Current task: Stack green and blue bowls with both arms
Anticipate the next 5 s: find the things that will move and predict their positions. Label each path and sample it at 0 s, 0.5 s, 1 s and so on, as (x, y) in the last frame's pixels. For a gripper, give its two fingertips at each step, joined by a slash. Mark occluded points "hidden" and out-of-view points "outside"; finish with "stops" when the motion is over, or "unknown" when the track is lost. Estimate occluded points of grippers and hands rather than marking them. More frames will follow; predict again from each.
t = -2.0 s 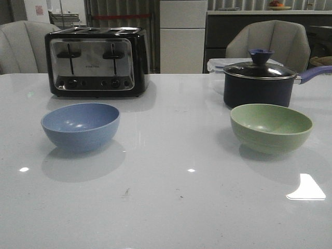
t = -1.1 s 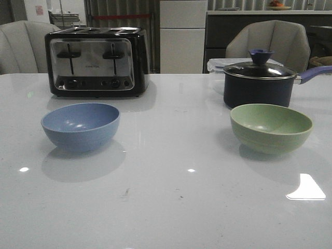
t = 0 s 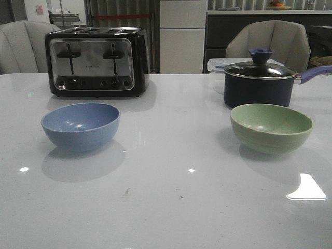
green bowl: (271, 129) (271, 129) (271, 129) (271, 129) (272, 127) (258, 116) (182, 127) (165, 147) (162, 156) (160, 160) (160, 160)
robot's right gripper: outside outside outside (315, 122)/outside (293, 134)/(312, 136) (293, 111)/(304, 112) (206, 122)/(216, 121) (186, 156)/(198, 153) (187, 105)/(211, 100) (278, 57)/(305, 51) outside

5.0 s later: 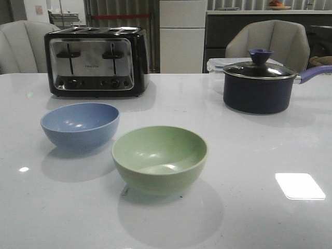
blue bowl: (80, 127) (80, 127) (80, 127) (81, 127) (89, 117) (111, 83) (139, 79) (162, 105) (160, 141) (160, 146) (160, 146)
robot's left gripper: outside outside (22, 106)/(49, 110) (46, 125)/(67, 128) (52, 119)/(59, 120) (53, 54)/(60, 55) (119, 55)/(126, 56) (133, 100)/(140, 102) (134, 133)/(141, 135) (113, 100)/(135, 108) (33, 17)/(59, 23)

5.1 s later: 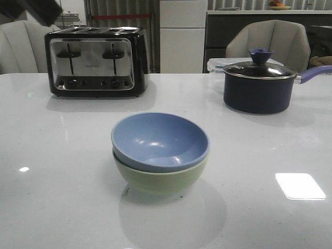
robot's left gripper: (14, 16)/(40, 23) outside outside outside outside outside outside outside stops

